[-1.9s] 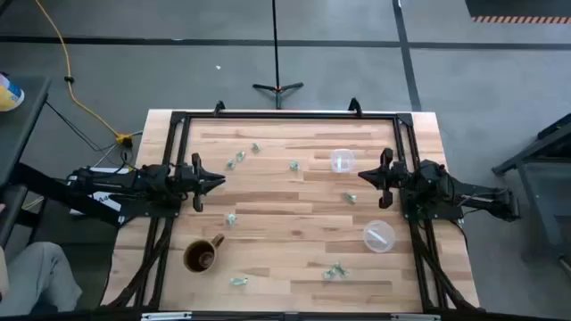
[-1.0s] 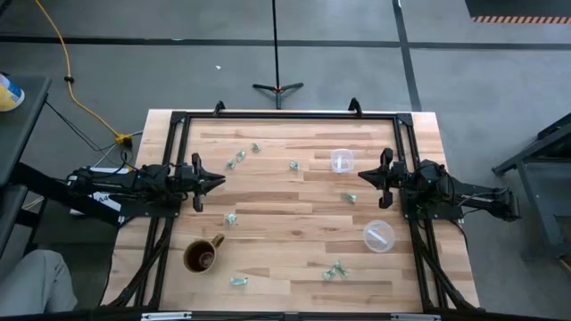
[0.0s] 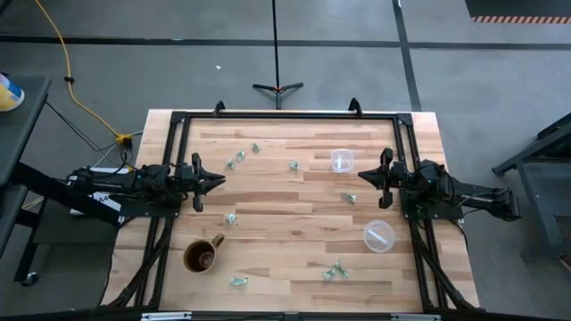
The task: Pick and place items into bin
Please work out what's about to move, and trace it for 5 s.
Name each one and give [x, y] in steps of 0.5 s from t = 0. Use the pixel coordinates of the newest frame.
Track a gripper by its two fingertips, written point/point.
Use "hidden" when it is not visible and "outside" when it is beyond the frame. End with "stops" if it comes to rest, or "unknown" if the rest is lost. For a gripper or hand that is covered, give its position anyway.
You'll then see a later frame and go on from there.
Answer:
robot's left gripper: [225, 176]/[225, 181] [225, 176]/[225, 181] [225, 176]/[225, 181] [225, 176]/[225, 181] [225, 176]/[225, 181] [224, 174]/[225, 179] [222, 166]/[223, 171] stops
robot's right gripper: [358, 174]/[358, 174] [358, 174]/[358, 174] [358, 175]/[358, 174] [359, 172]/[359, 172] [360, 168]/[360, 168] [357, 173]/[357, 166] [342, 173]/[346, 158] [332, 180]/[334, 165] [332, 187]/[335, 173] [342, 198]/[344, 184] [344, 199]/[347, 185]

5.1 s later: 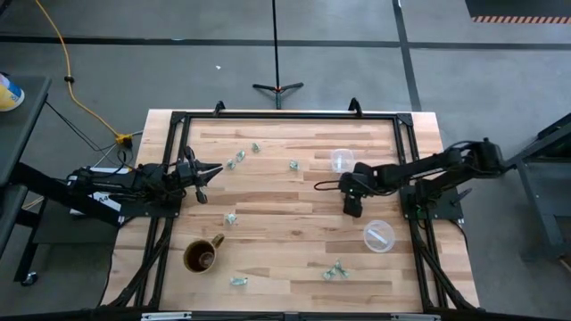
small clear plastic cup: [342, 160] [342, 160] hidden hidden [346, 150] stops
robot's right gripper: [344, 199]/[348, 186] [339, 190]/[339, 189] [335, 156]/[335, 156] [335, 146]/[335, 146] [344, 143]/[344, 142] [327, 146]/[331, 138] [296, 168]/[298, 154] [293, 172]/[295, 159] [294, 170]/[296, 163] [296, 163]/[296, 162] [338, 146]/[339, 146]

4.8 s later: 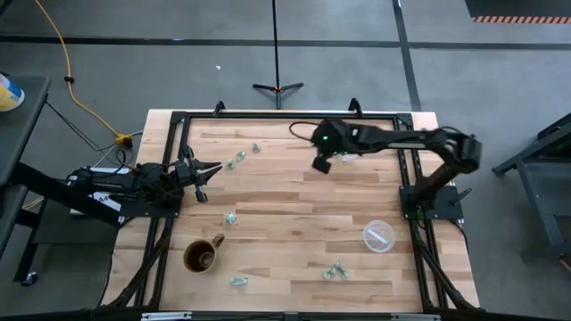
robot's right gripper: [318, 146]/[318, 146] [347, 148]/[347, 147] [337, 154]/[341, 147] [321, 212]/[321, 203] [337, 259]/[338, 249] [338, 277]/[342, 263] [340, 278]/[343, 269] [343, 276]/[343, 275] [363, 238]/[363, 238] [382, 233]/[382, 233] [377, 231]/[379, 225]

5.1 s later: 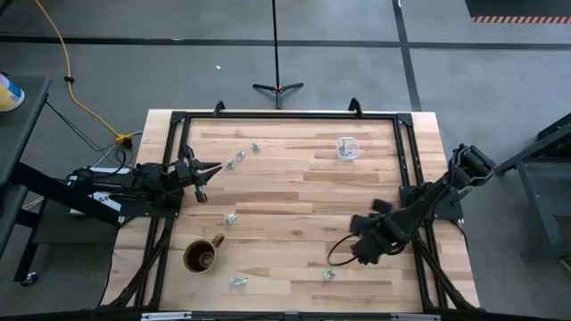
round clear plastic container: hidden [379, 236] [379, 236] [379, 236] [379, 236] [379, 236] [379, 236] hidden hidden hidden [360, 226]
robot's right gripper: [364, 235]/[367, 226] [323, 270]/[320, 258] [326, 274]/[324, 264] [335, 271]/[336, 263] [334, 274]/[335, 262] [337, 274]/[337, 267] [345, 261]/[345, 260] [370, 234]/[370, 234] [379, 236]/[379, 236] [376, 233]/[378, 228] [332, 217]/[332, 210]

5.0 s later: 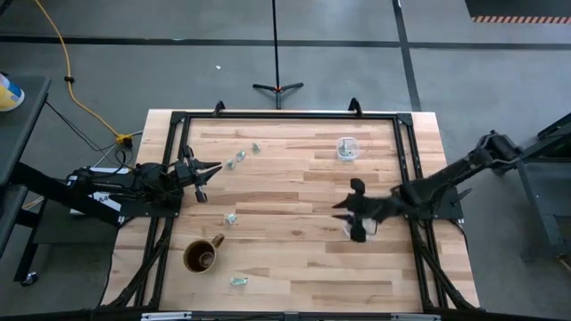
robot's left gripper: [220, 162]/[222, 167] [220, 162]/[222, 167] [220, 162]/[222, 167] [219, 154]/[224, 170] [232, 149]/[240, 162] [228, 150]/[239, 160] [223, 154]/[234, 163] [224, 159]/[234, 168] [227, 159]/[235, 168] [233, 168]/[234, 169] [266, 170]/[266, 172]
robot's right gripper: [332, 217]/[332, 210] [348, 199]/[348, 196] [358, 186]/[358, 186] [358, 183]/[358, 183] [359, 176]/[359, 176] stops

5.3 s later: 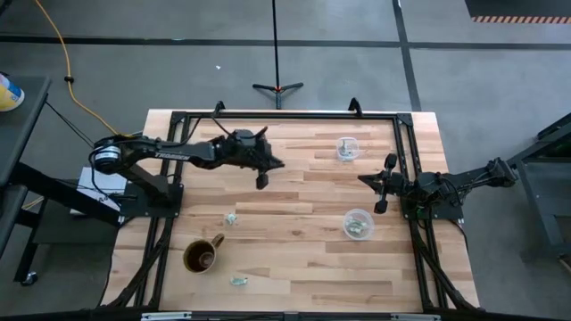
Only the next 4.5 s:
robot's left gripper: [285, 163]/[285, 165] [313, 158]/[313, 159] [341, 165]/[341, 166] [352, 171]/[352, 172] [356, 170]/[356, 172] [364, 176]/[364, 178] [364, 175]/[364, 177] [364, 174]/[364, 176] [364, 171]/[363, 181] [354, 168]/[349, 178]
robot's right gripper: [358, 177]/[358, 177] [358, 179]/[359, 172] [356, 189]/[359, 175] [357, 184]/[361, 173] [358, 184]/[363, 173] [358, 180]/[364, 170] [359, 181]/[364, 171] [360, 178]/[362, 175] [361, 176]/[362, 175] [363, 172]/[364, 171]

